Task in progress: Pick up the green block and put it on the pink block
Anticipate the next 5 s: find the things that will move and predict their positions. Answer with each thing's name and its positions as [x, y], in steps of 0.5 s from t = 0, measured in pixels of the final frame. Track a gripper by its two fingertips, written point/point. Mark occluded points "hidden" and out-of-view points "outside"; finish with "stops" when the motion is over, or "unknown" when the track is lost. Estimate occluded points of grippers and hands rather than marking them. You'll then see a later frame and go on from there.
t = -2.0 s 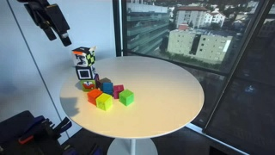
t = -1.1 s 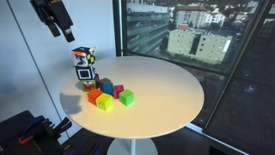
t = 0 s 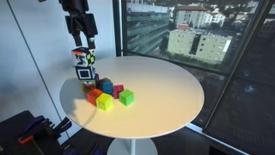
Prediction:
gripper: [91, 50]/[80, 47] [102, 59]/[91, 55] [115, 67]/[104, 62] [125, 75]/[114, 69] [127, 87]/[116, 79] [130, 91]/[119, 83] [130, 92]/[119, 84] [128, 97]/[117, 89] [128, 100]/[117, 92] stops

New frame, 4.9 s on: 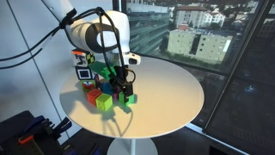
green block: [126, 97] [126, 97] [126, 98] [127, 98] [127, 99] [128, 97] [128, 93] [128, 89] [124, 85] [120, 83] [119, 82]
gripper: [126, 102]/[116, 94] [125, 101]/[115, 94] [125, 102]/[116, 94] [128, 101]/[119, 93] [131, 101]/[123, 94] [131, 102]/[126, 97] [132, 99]/[127, 94] [130, 91]/[125, 87] [125, 87]/[121, 83] [121, 85]/[118, 81] [120, 83]/[117, 80]

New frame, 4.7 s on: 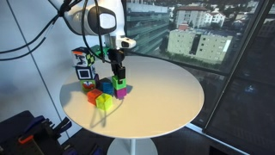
gripper: [120, 84]/[117, 81] [120, 82]/[118, 79] [121, 82]/[119, 78] [121, 84]/[119, 80] [122, 85]/[119, 81] [122, 85]/[117, 79] [122, 82]/[117, 76] [121, 78]/[114, 72] [119, 74]/[110, 68] [112, 69]/[103, 64] [108, 62]/[97, 58]

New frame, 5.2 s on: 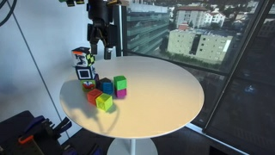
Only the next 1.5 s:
gripper: [107, 60]/[94, 55] [102, 53]/[89, 48] [101, 49]/[88, 45] [103, 49]/[90, 45]

